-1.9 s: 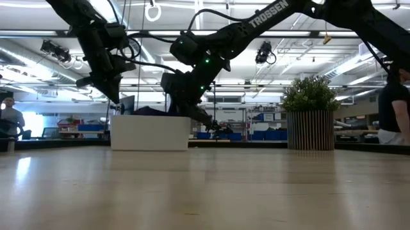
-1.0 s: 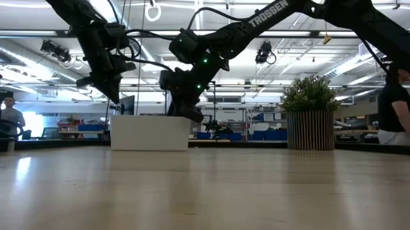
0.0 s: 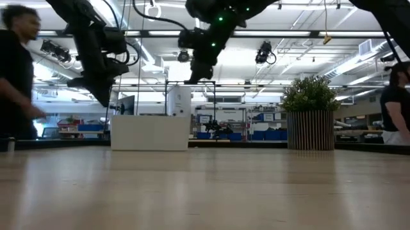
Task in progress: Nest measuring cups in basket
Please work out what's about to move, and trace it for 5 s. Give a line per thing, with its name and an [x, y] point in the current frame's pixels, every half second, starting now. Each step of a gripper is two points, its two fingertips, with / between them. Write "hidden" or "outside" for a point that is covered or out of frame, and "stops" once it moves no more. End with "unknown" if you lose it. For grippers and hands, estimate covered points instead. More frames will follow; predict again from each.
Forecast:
white rectangular basket: [150, 133] [150, 133] [148, 133] [147, 133] [137, 133] [115, 133] [104, 133] [100, 132] stops
robot's left gripper: [107, 107]/[108, 106] [65, 114]/[65, 114] [68, 101]/[69, 101] [65, 85]/[66, 84] [66, 83]/[67, 83] [66, 83]/[67, 82] [66, 83]/[67, 83] [66, 83]/[67, 83] [66, 84]/[67, 84] [99, 63]/[99, 62] outside
robot's right gripper: [189, 83]/[190, 79] [203, 98]/[203, 98] [202, 118]/[202, 118] [198, 125]/[198, 125] [176, 129]/[176, 129] [143, 128]/[143, 128] [132, 127]/[132, 127] [138, 120]/[138, 120] [145, 99]/[145, 99] [172, 34]/[172, 34] outside

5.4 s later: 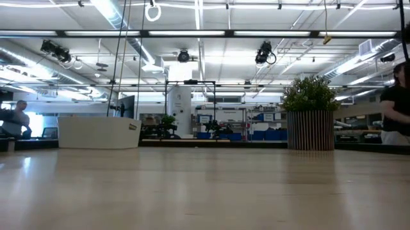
robot's left gripper: outside outside outside outside outside outside outside outside [110, 36]/[110, 35] [113, 60]/[113, 60] [113, 64]/[113, 64]
robot's right gripper: outside outside outside outside outside outside [321, 17]/[321, 18] [311, 39]/[311, 40] [309, 58]/[309, 59] [308, 78]/[308, 79] [309, 79]/[308, 80]

